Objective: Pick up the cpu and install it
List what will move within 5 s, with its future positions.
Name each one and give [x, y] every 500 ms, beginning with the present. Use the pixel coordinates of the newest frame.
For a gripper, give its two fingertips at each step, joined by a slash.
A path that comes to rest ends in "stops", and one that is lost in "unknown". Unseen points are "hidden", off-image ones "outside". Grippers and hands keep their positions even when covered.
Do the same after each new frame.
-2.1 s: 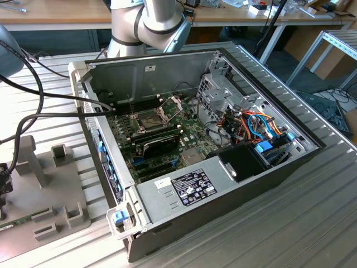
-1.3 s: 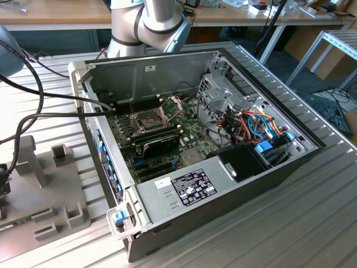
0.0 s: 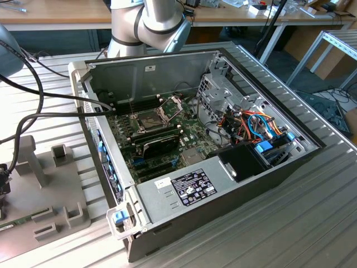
gripper: [4, 201]/outside [4, 201]/outside [2, 202]/outside [2, 202]/outside [2, 202]/outside [1, 201]/outside outside outside outside outside outside

